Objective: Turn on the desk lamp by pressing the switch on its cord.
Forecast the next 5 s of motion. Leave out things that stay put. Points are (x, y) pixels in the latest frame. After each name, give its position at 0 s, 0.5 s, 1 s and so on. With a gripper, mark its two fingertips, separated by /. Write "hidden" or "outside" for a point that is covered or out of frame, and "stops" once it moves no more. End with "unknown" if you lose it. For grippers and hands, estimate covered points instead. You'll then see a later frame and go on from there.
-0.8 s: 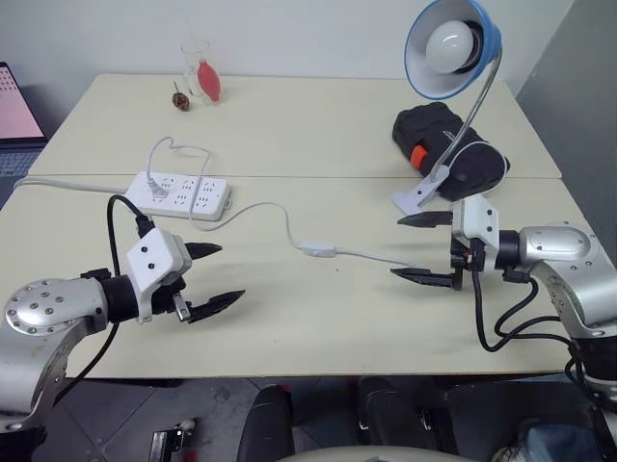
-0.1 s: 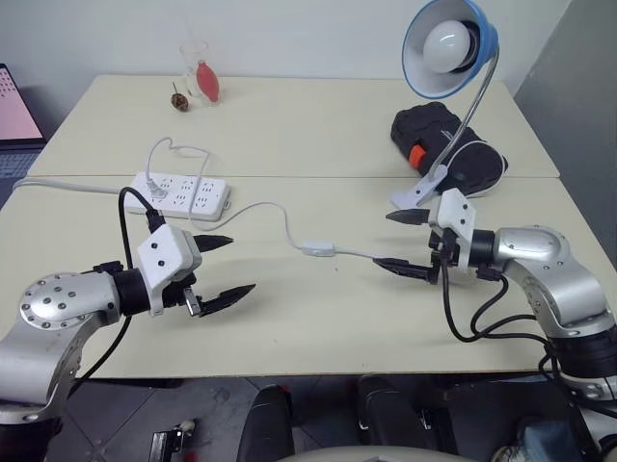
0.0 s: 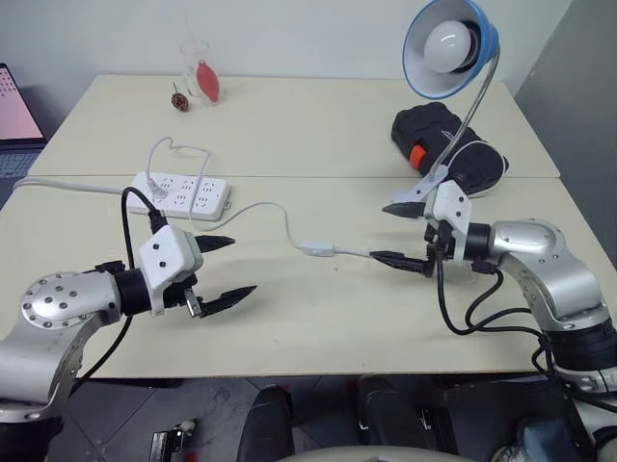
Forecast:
white inline cord switch: (319, 249) (319, 249) (319, 249) (319, 252) (320, 253) (319, 253) (319, 253) (317, 265) (314, 270) stops
left gripper: (235, 241)/(257, 286) (241, 251)/(259, 297) (243, 255)/(260, 301) (245, 256)/(260, 302) (247, 257)/(263, 303) (249, 256)/(265, 302) (252, 253)/(268, 300) (287, 249)/(298, 298) (301, 246)/(311, 292) (309, 249)/(317, 285) (315, 265)/(317, 278)
right gripper: (382, 209)/(368, 253) (346, 224)/(337, 263) (330, 237)/(325, 267) (330, 247)/(326, 264) (331, 249)/(327, 261) (330, 248)/(327, 261) (330, 247)/(326, 260) (328, 259)/(326, 273) (326, 263)/(324, 278) stops

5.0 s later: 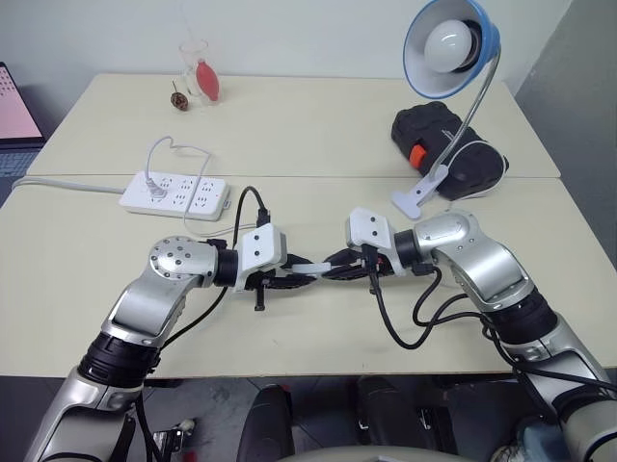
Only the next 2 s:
white inline cord switch: (311, 269) (313, 269) (313, 251) (316, 240) (318, 238)
left gripper: (315, 265)/(317, 278) (316, 266)/(318, 279) (288, 248)/(295, 277) (269, 242)/(281, 276) (247, 234)/(265, 266)
right gripper: (323, 262)/(321, 276) (324, 261)/(323, 275) (324, 246)/(322, 259) (329, 235)/(326, 251) (365, 220)/(359, 255)

